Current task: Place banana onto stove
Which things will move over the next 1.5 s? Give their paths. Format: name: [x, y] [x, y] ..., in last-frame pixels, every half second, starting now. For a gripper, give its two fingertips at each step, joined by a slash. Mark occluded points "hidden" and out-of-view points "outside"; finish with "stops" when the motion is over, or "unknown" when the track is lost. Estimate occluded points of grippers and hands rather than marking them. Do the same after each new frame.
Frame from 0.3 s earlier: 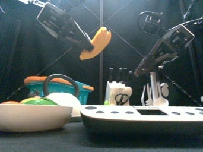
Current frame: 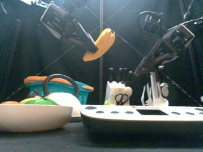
yellow toy banana: [101, 46] [122, 58] [131, 82] [129, 96]
left gripper: [96, 50]/[94, 49] [116, 63]/[112, 62] [124, 81]/[118, 80] [125, 87]/[119, 87]
right gripper: [136, 76]/[134, 74] [138, 78]/[136, 76] [140, 82]/[137, 80] [141, 86]/[138, 83]

